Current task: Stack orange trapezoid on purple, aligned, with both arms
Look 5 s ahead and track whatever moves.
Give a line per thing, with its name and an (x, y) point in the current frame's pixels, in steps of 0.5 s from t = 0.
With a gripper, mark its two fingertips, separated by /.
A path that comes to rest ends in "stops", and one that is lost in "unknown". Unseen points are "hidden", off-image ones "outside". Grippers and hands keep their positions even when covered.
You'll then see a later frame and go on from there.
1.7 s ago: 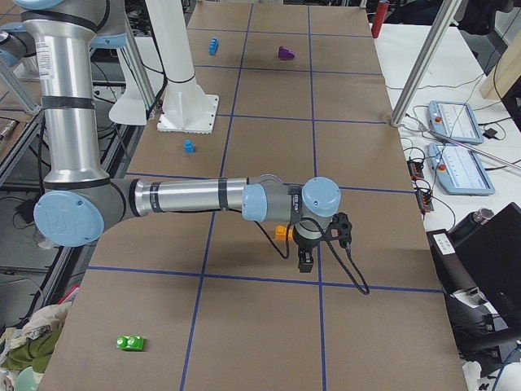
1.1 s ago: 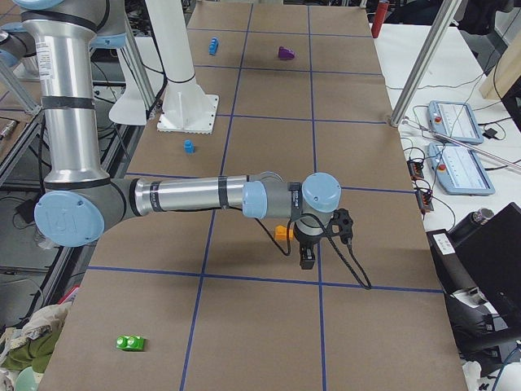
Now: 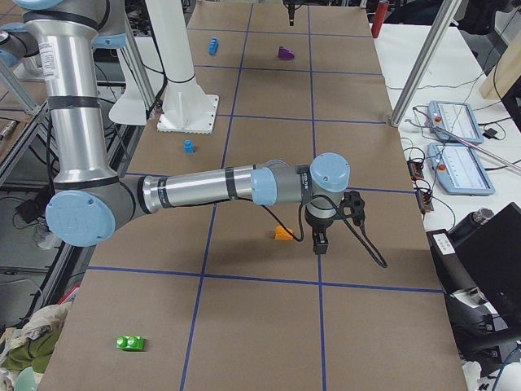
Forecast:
purple trapezoid block: (286, 54) (286, 54) (286, 54) (286, 54) (291, 63) (297, 72) (303, 94) (304, 108) (302, 114) stops
robot's left gripper: (288, 26)/(287, 32) (280, 47)/(280, 55) (280, 54)/(280, 61) (280, 58)/(279, 61) (281, 58)/(281, 61) (291, 73)/(289, 76) (299, 97)/(295, 100) (301, 110)/(297, 114) (298, 114)/(294, 118) (297, 115)/(293, 118) (301, 111)/(292, 119)
robot's right gripper: (313, 222)/(317, 249) (314, 222)/(318, 250) (314, 222)/(317, 249) (313, 222)/(316, 249) (313, 225)/(316, 253) (312, 231)/(314, 259) (309, 236)/(311, 265) stops

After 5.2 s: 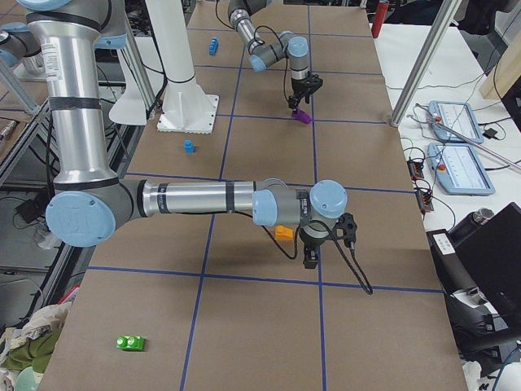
orange trapezoid block: (284, 233) (284, 233) (284, 233) (284, 233) (294, 220) (305, 206) (311, 184) (308, 145) (304, 107) (302, 102) (300, 105)
robot's left gripper: (304, 107)/(293, 117) (309, 101)/(299, 111) (311, 99)/(300, 109) (311, 99)/(301, 108) (311, 99)/(301, 108) (312, 97)/(301, 106) (315, 77)/(306, 85) (312, 50)/(303, 57) (307, 21)/(300, 29) (303, 9)/(296, 18) (302, 9)/(296, 18)
robot's right gripper: (305, 235)/(306, 263) (290, 226)/(289, 250) (285, 217)/(284, 239) (281, 219)/(280, 241) (279, 229)/(278, 242) (285, 224)/(285, 232) (314, 171)/(312, 178) (310, 110)/(308, 115) (301, 97)/(297, 101) (299, 102)/(295, 105) (298, 105)/(294, 108)

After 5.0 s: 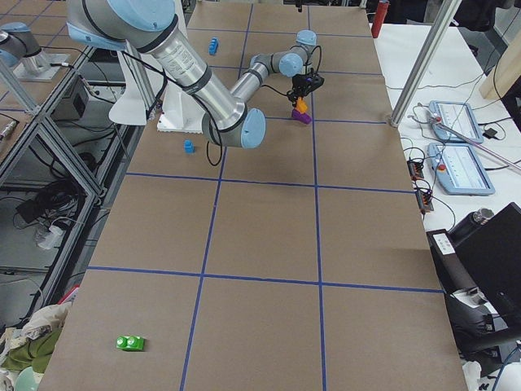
robot's right gripper: (298, 104)/(294, 108) (298, 105)/(293, 108) (297, 105)/(293, 108) (298, 104)/(293, 107) (297, 105)/(293, 108) (296, 108)/(292, 111) (297, 108)/(292, 111) (303, 98)/(292, 107) (320, 86)/(310, 98) (334, 119)/(331, 134) (323, 192)/(326, 215)

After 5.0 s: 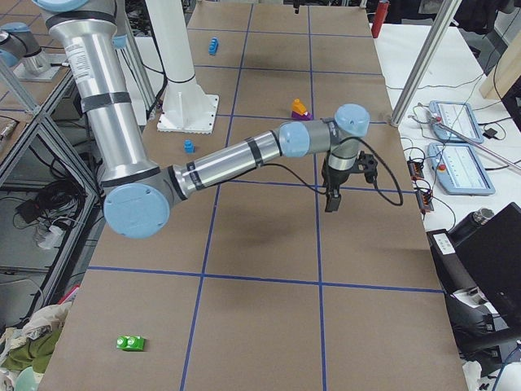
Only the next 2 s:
robot's left gripper: (298, 12)/(293, 19) (297, 11)/(292, 18) (295, 7)/(291, 14) outside/(288, 6) outside/(288, 3)
robot's right gripper: (326, 186)/(328, 209) (295, 235)/(299, 263) (288, 243)/(291, 270) stops

